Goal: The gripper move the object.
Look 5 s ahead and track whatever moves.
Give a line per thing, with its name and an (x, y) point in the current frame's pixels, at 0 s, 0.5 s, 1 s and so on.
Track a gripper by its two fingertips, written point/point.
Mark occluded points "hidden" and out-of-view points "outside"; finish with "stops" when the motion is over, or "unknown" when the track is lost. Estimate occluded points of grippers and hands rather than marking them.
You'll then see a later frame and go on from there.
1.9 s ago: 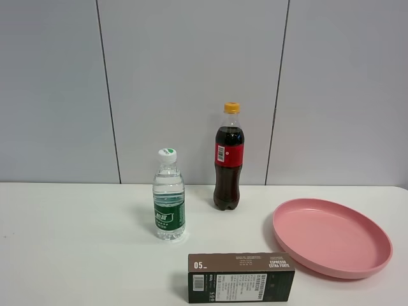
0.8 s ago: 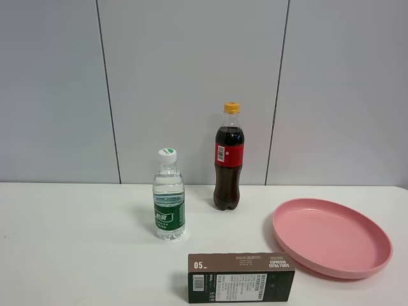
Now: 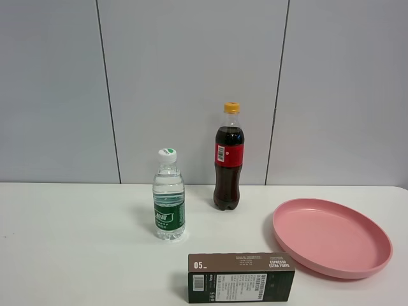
clear water bottle with green label: (169, 197) (169, 197) (169, 197) (169, 197) (169, 197) (169, 197) (169, 197) (169, 197) (169, 197) (170, 195) (188, 144)
black robot gripper: outside (27, 119)/(27, 113) (115, 190)/(114, 183) (119, 170)/(117, 163) (147, 183)/(143, 177) (162, 201)/(152, 188) (172, 197)/(160, 183) (193, 191)/(177, 178) (199, 201)/(181, 186) (196, 201)/(183, 189) (215, 150)/(201, 140)

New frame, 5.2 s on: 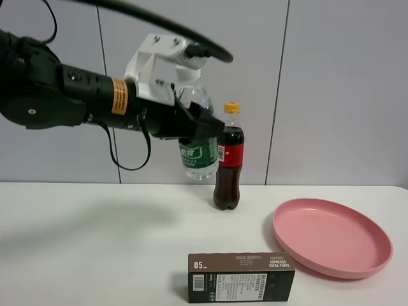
clear water bottle with green label: (196, 124) (251, 122) (299, 128) (301, 177) (297, 191) (302, 194) (304, 197) (304, 201) (304, 204) stops
black robot gripper: (222, 129)/(208, 120) (280, 124)/(266, 110) (329, 128)/(316, 112) (326, 182)/(318, 165) (318, 205)/(321, 191) (324, 213)/(326, 197) (330, 190)/(330, 173) (337, 155)/(334, 138) (344, 120)/(339, 102) outside outside

